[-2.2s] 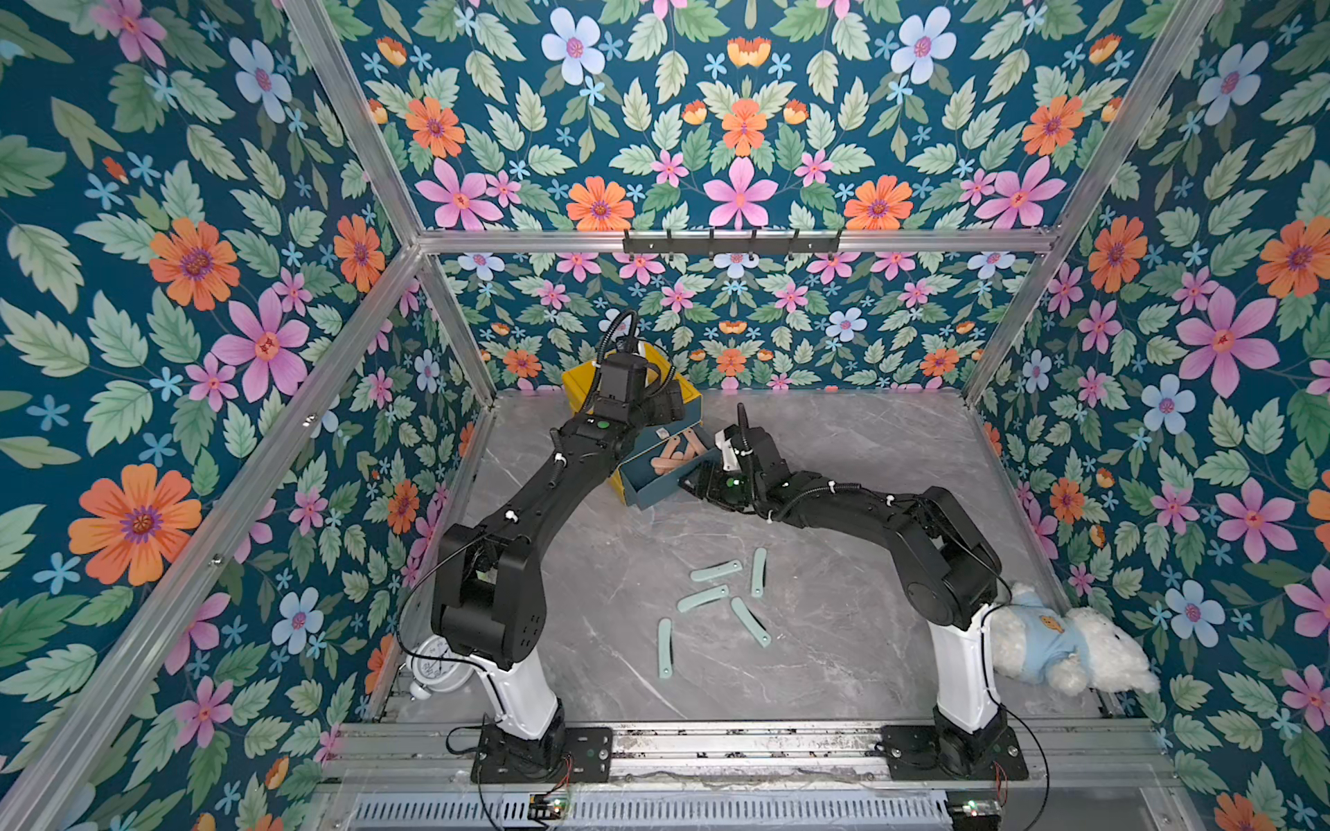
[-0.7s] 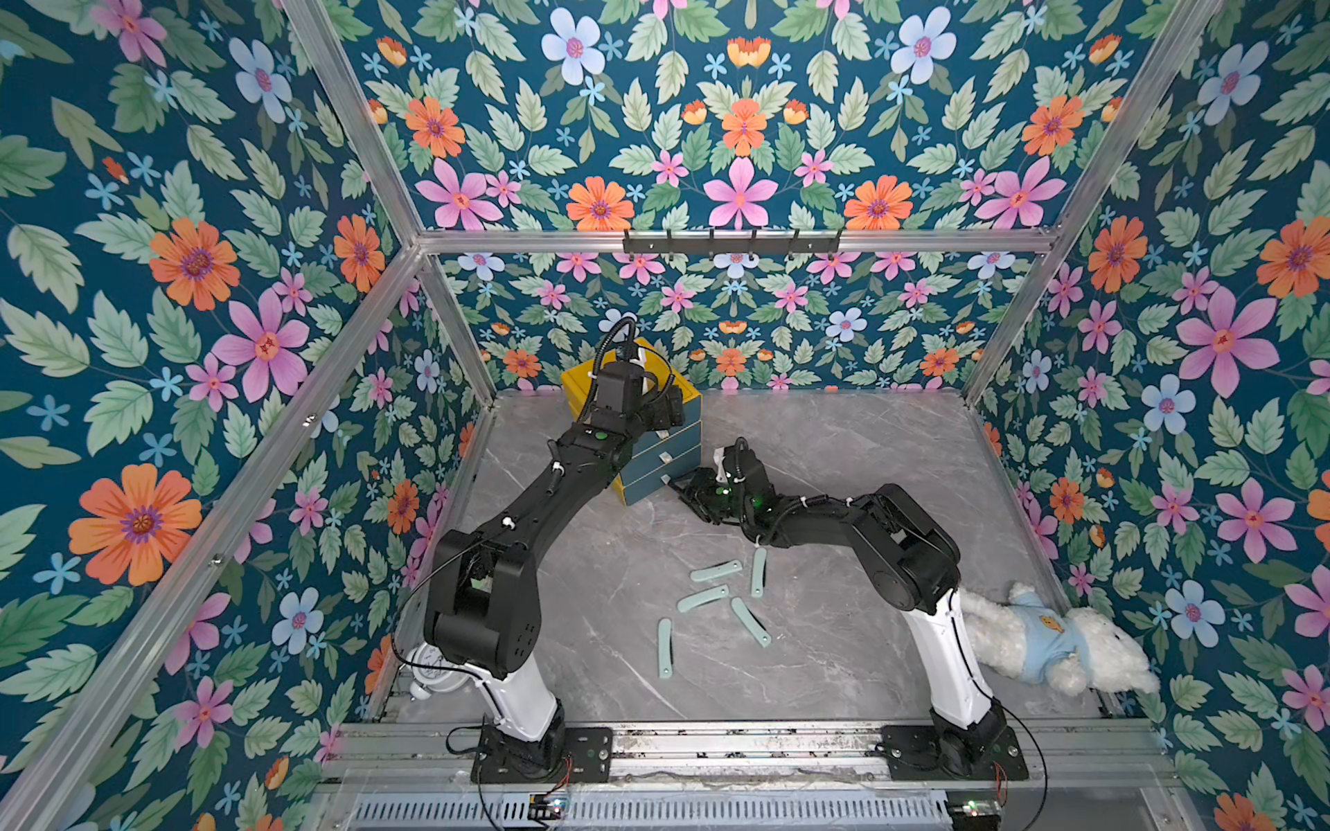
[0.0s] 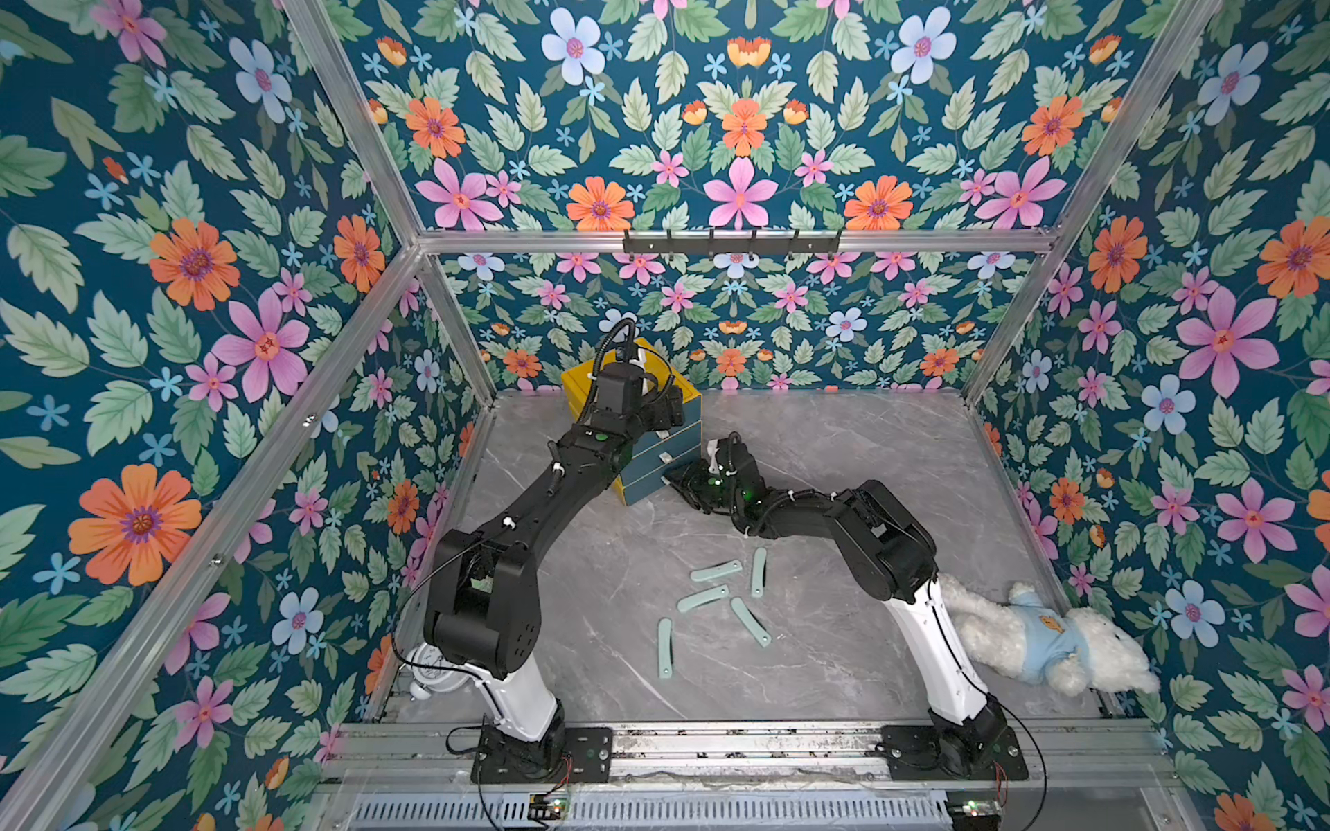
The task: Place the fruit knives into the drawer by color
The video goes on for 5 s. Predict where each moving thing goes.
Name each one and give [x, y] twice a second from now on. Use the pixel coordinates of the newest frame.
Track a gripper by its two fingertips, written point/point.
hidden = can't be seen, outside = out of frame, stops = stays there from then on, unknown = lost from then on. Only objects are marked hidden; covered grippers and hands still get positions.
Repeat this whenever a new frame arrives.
robot's left gripper: [637, 401]/[681, 397] [637, 400]/[681, 396] [639, 400]/[683, 396] [642, 394]/[688, 389] [627, 396]/[676, 389] [607, 518]/[651, 507] [605, 554]/[648, 539] stops
robot's right gripper: [666, 471]/[672, 480] [674, 482]/[674, 483] [694, 510]/[694, 511] [699, 510]/[706, 520] [723, 514]/[735, 521] [767, 552]/[789, 555] [747, 579]/[771, 576] [749, 584]/[768, 579] [771, 576]/[780, 575] [768, 535]/[788, 534] [761, 560]/[780, 557]

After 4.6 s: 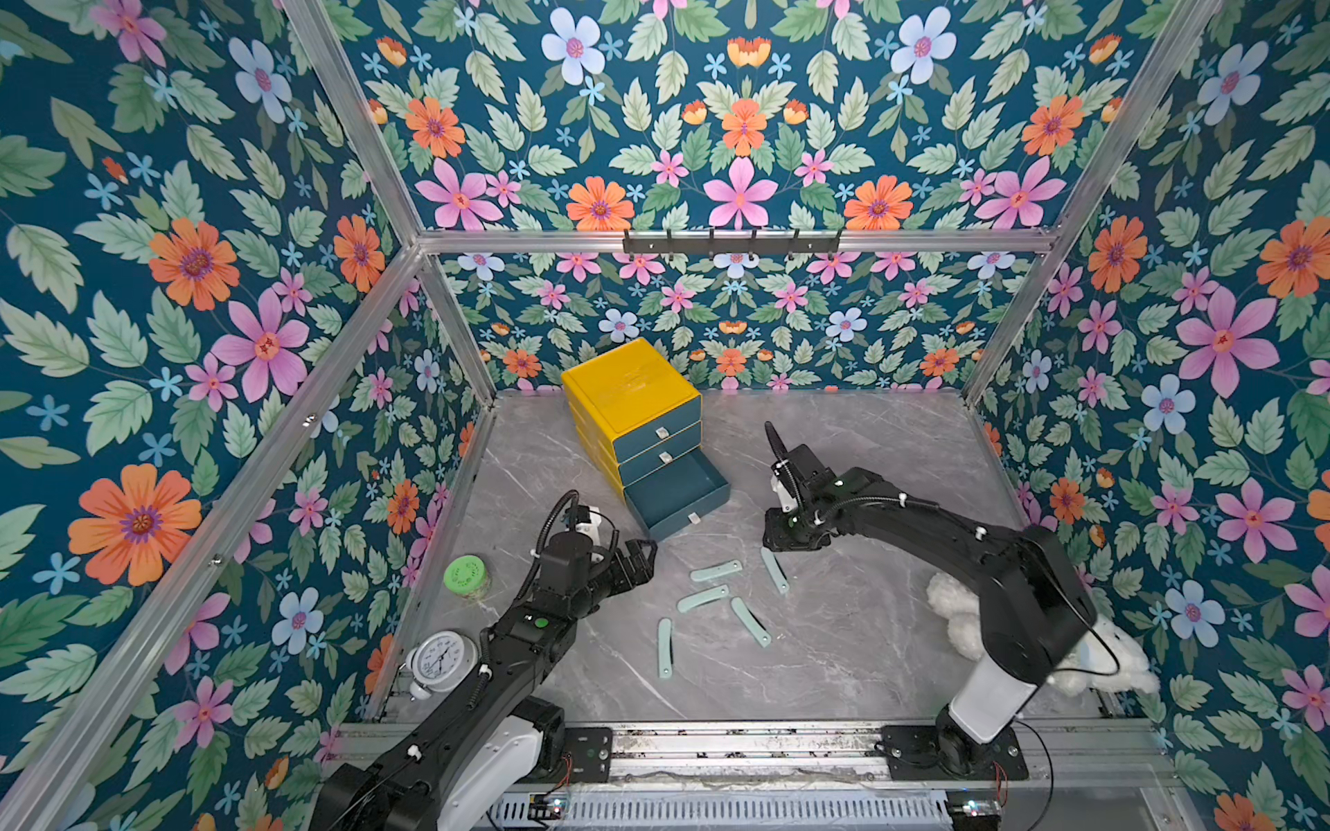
mint green fruit knife: [775, 569] [775, 569] [775, 569] [750, 537] [707, 493] [691, 484] stops
robot's left gripper: [613, 558]/[655, 544] [613, 560]/[654, 546] [613, 561]/[654, 548] [614, 557]/[656, 544] [616, 556]/[657, 544] [619, 563]/[660, 551] [643, 567]/[684, 563] [651, 620]/[692, 623] [646, 646]/[678, 650] [646, 653]/[664, 657] [657, 642]/[670, 644]
robot's right gripper: [764, 543]/[784, 543] [763, 562]/[781, 558] [766, 568]/[776, 565] [755, 530]/[764, 528] [689, 456]/[696, 457] [688, 459]/[703, 465] [719, 489]/[736, 493] [761, 553]/[779, 555] [771, 570]/[789, 571] stops

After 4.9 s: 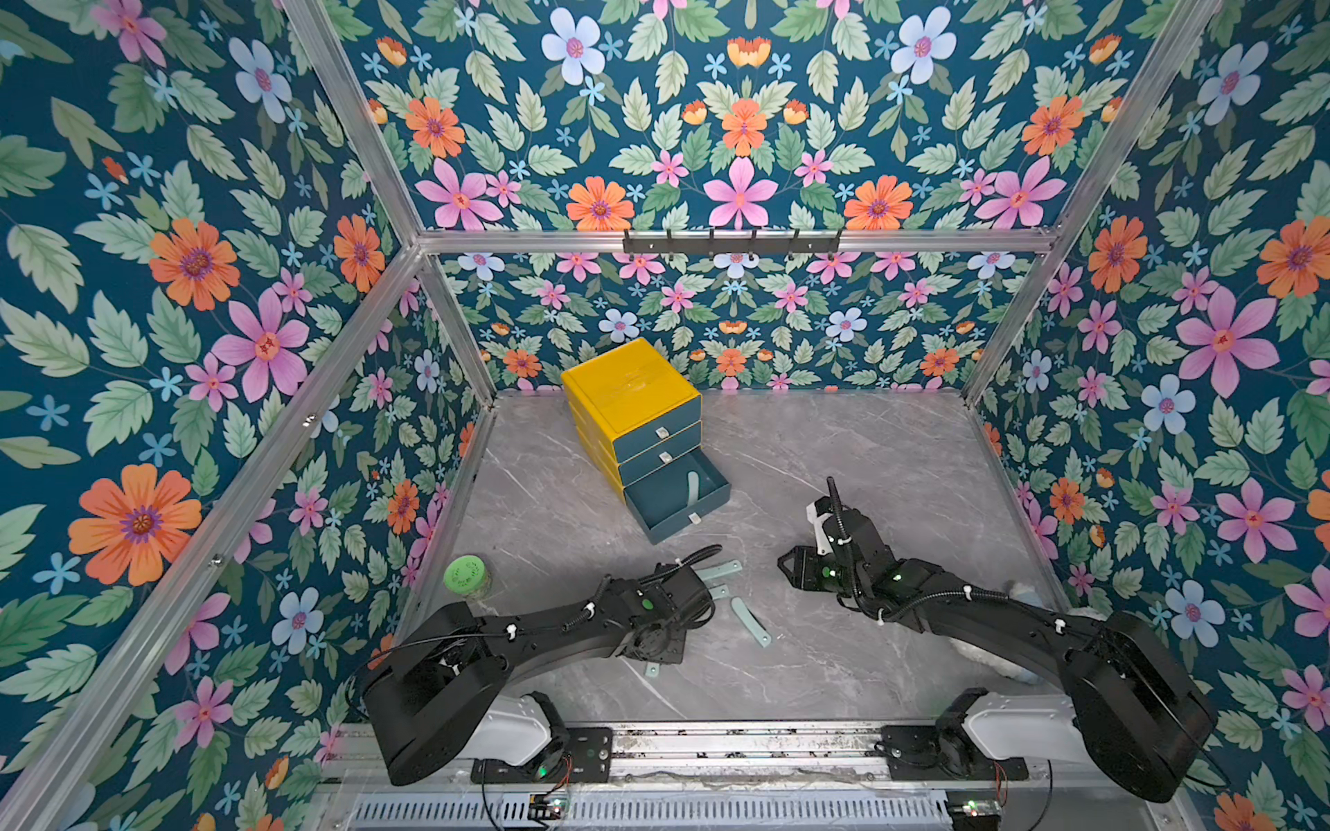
mint green fruit knife: [659, 648] hidden hidden hidden hidden [684, 492] stops
mint green fruit knife: [750, 621] [750, 621] [750, 621] [750, 621] [750, 621] [750, 621] [750, 621] [751, 609] [732, 543] [699, 482] [700, 483]
robot's left gripper: [653, 647]/[666, 650] [668, 578]/[681, 580] [674, 462]/[686, 464] [677, 467]/[693, 472] [666, 459]/[716, 463] [626, 539]/[677, 536] [609, 554]/[661, 547] [606, 557]/[658, 549] [603, 562]/[655, 553] [606, 562]/[658, 553] [616, 563]/[666, 556]
robot's right gripper: [778, 564]/[796, 566] [777, 560]/[794, 562] [782, 562]/[800, 564] [784, 565]/[803, 567] [767, 591]/[787, 590] [738, 621]/[760, 613] [742, 624]/[759, 615] [747, 614]/[756, 609] [722, 516]/[731, 514] [695, 461]/[703, 463] [689, 454]/[706, 462]

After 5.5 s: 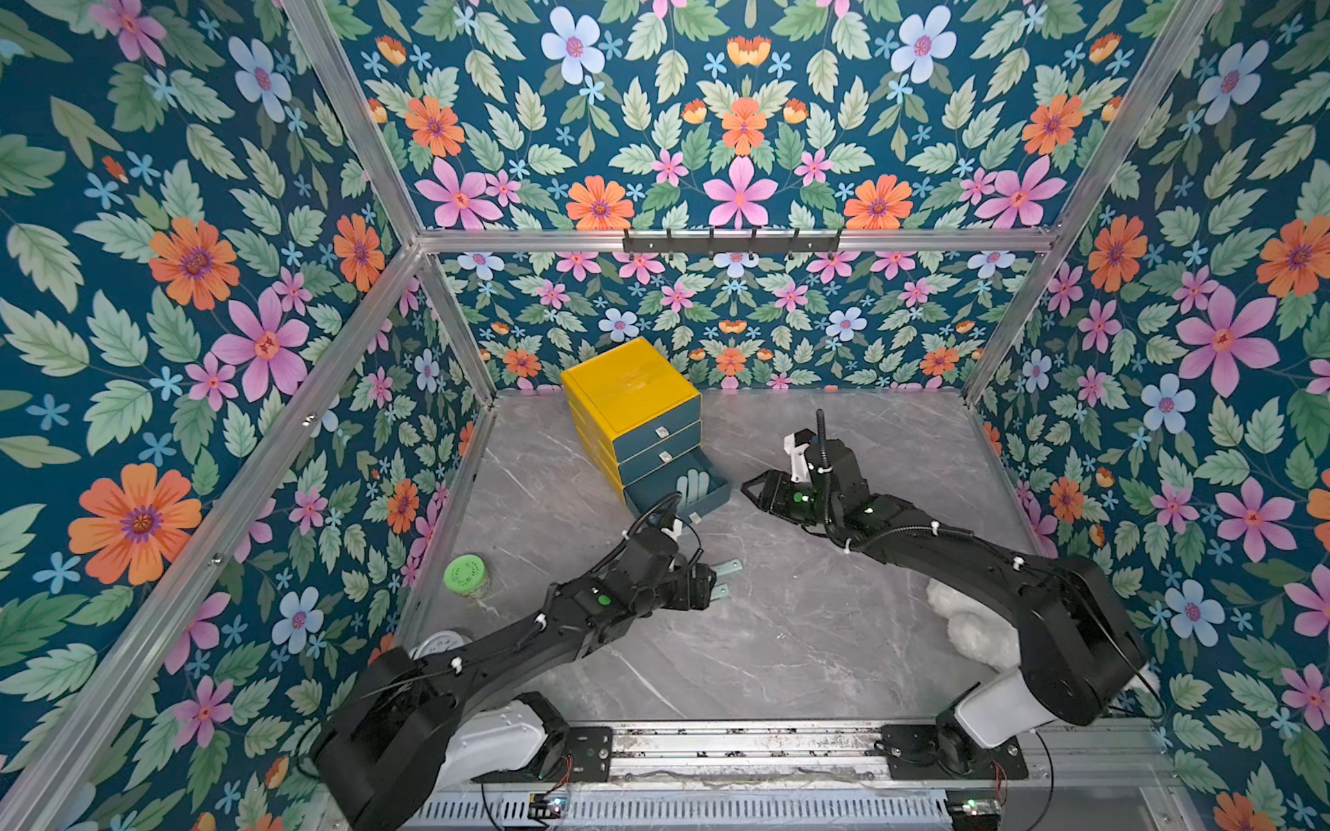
mint green fruit knife: [702, 598] hidden hidden [721, 617] hidden hidden hidden hidden hidden [646, 505] [646, 505]
robot's left gripper: [668, 573]/[713, 577] [686, 589]/[724, 595] [707, 610]/[739, 620] [710, 607]/[741, 624] [723, 613]/[734, 620] [711, 592]/[723, 599] [679, 480]/[691, 484] [668, 470]/[679, 475] [658, 455]/[701, 466] [633, 529]/[686, 531] [611, 569]/[664, 565]
robot's right gripper: [742, 488]/[758, 496] [791, 524]/[808, 532] [811, 527]/[827, 535] [817, 534]/[833, 542] [822, 529]/[837, 537] [819, 527]/[835, 535] [817, 526]/[832, 534] [818, 526]/[835, 533] [797, 532]/[813, 538] [723, 535]/[735, 535] [715, 556]/[726, 555]

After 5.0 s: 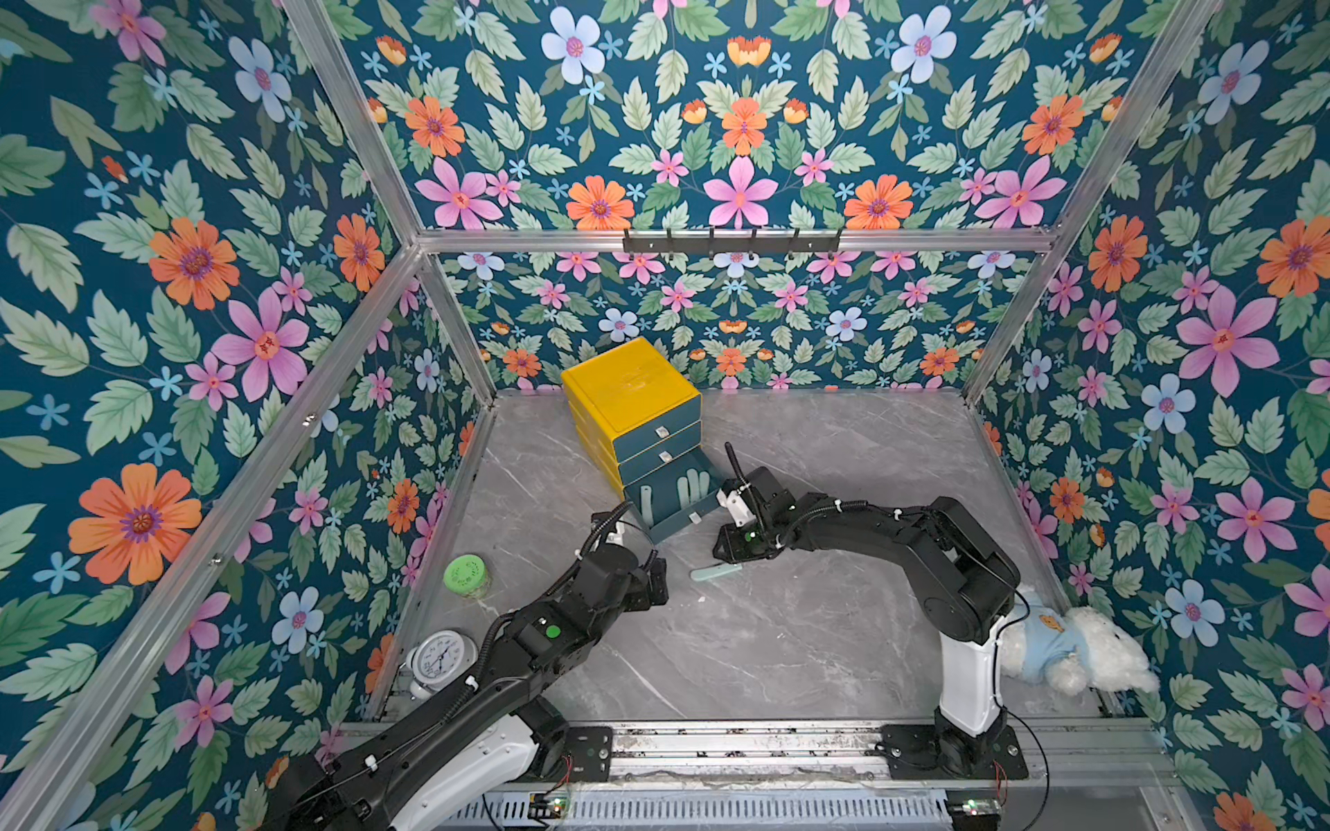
mint green fruit knife: [715, 571] [715, 586] [715, 588] hidden [721, 584] [711, 537] [695, 495] [675, 491] [659, 501] [658, 499] [652, 491]
robot's left gripper: [612, 568]/[664, 564] [608, 569]/[661, 565] [592, 561]/[647, 554] [589, 563]/[644, 556] [589, 565]/[643, 557] [589, 566]/[643, 558] [593, 565]/[647, 557] [599, 545]/[654, 537] [613, 400]/[664, 386] [635, 400]/[683, 390] [637, 401]/[684, 392]
robot's right gripper: [714, 555]/[726, 553] [714, 584]/[733, 578] [713, 596]/[731, 584] [713, 600]/[725, 589] [715, 595]/[722, 589] [711, 530]/[719, 527] [691, 480]/[698, 483] [692, 467]/[707, 474] [721, 518]/[733, 524] [711, 520]/[722, 527] [686, 500]/[696, 508]

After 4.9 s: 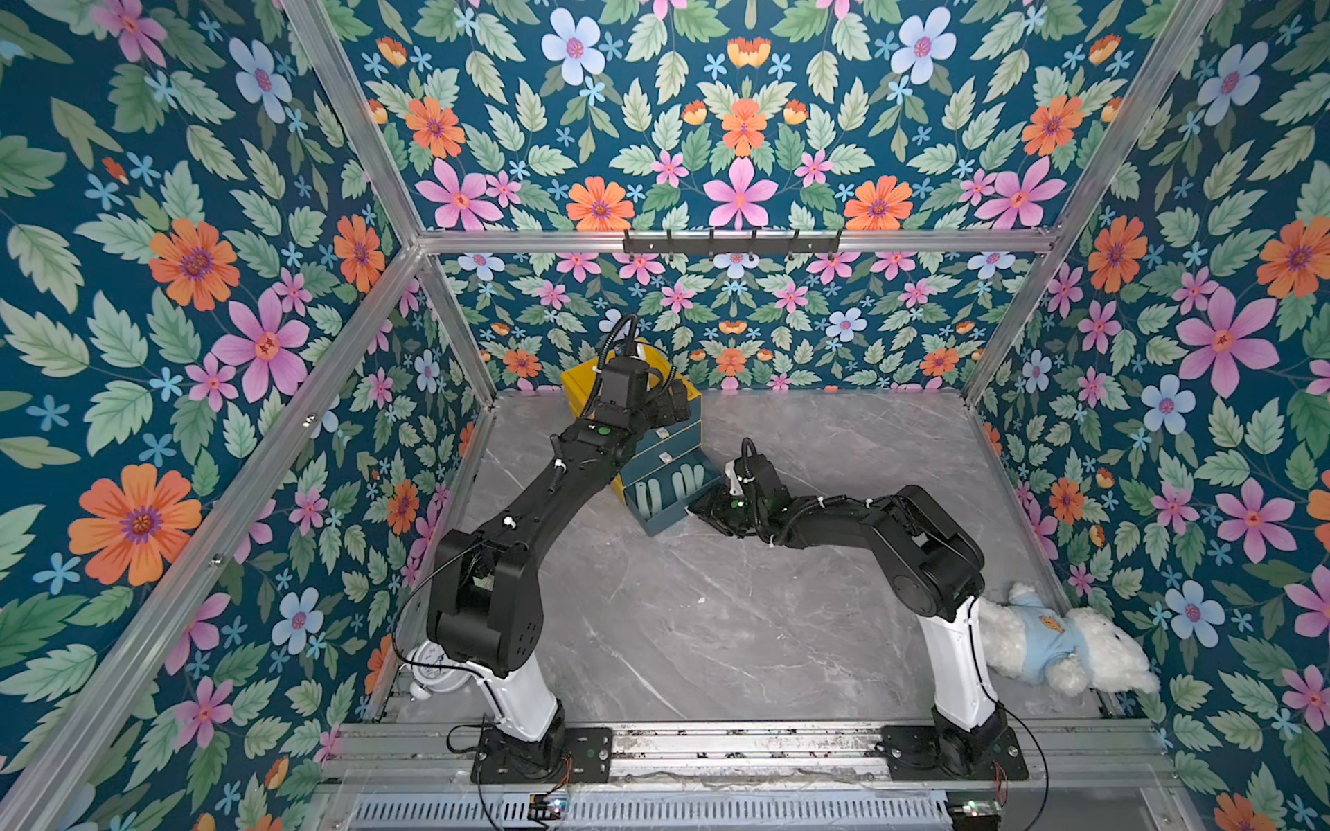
robot's left gripper: [637, 400]/[684, 391] [639, 403]/[686, 395] [640, 402]/[688, 395] [622, 373]/[675, 364] [559, 466]/[616, 455] [509, 515]/[561, 501] stops
robot's right gripper: [690, 505]/[700, 512] [672, 480]/[680, 491] [670, 477]/[677, 490] [694, 479]/[707, 498] [746, 506]/[773, 511] [800, 514]/[838, 513] [832, 506]/[872, 514] [887, 495]/[938, 509] [902, 506]/[952, 518] [891, 507]/[939, 515] [891, 507]/[940, 515]

